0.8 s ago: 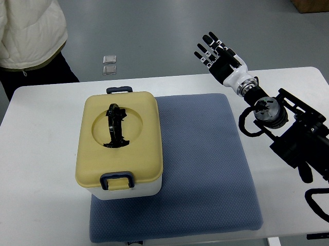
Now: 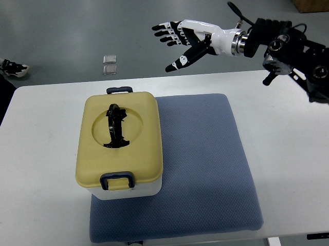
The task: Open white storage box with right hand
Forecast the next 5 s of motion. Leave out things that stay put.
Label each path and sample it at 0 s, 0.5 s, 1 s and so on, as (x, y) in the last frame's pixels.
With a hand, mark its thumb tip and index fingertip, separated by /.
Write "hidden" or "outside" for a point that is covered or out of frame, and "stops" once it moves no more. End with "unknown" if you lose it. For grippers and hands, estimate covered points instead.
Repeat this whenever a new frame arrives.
yellow lid with black handle: (120, 137) (120, 137) (120, 137) (120, 137) (115, 135) (108, 131) (166, 117) (240, 99) (232, 113) (209, 130) (209, 130)
five-fingered robot hand: (167, 70)/(153, 28) (148, 93)/(112, 62) (133, 110)/(84, 85) (126, 118)/(78, 91) (119, 116)/(81, 98) (111, 106)/(92, 104) (170, 94)/(155, 93) (246, 82)/(232, 78) (239, 98)/(226, 94) (219, 114)/(203, 106) (225, 109)/(197, 77)

